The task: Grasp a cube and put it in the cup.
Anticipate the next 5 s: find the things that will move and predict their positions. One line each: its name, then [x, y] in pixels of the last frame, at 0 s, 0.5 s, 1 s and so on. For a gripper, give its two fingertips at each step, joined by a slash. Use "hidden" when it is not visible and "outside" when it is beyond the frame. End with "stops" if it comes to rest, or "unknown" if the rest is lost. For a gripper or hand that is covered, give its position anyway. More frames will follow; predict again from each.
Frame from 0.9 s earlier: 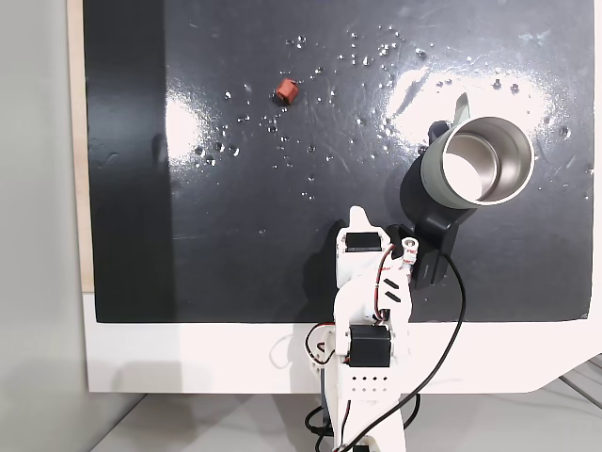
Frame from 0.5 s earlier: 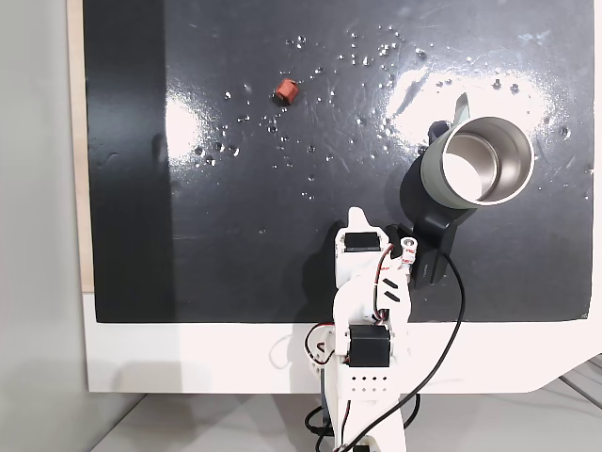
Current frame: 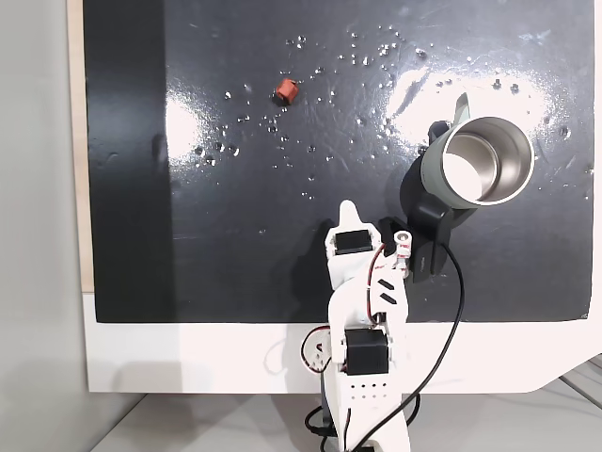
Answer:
white robot gripper: [346, 202]/[350, 203] [335, 170]/[340, 171] [323, 135]/[334, 132] [308, 111]/[326, 105] [292, 97]/[317, 89] [281, 95]/[307, 85] [278, 96]/[304, 84] [278, 96]/[299, 85] [279, 95]/[295, 86] [286, 93]/[301, 85] [346, 72]/[365, 68]

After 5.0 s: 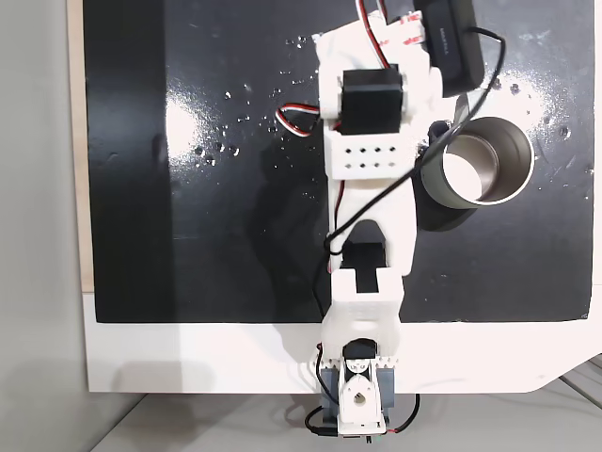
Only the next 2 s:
white robot gripper: [346, 72]/[365, 68] [421, 104]/[441, 102] [461, 143]/[481, 141] [484, 167]/[509, 165] [484, 168]/[514, 168]

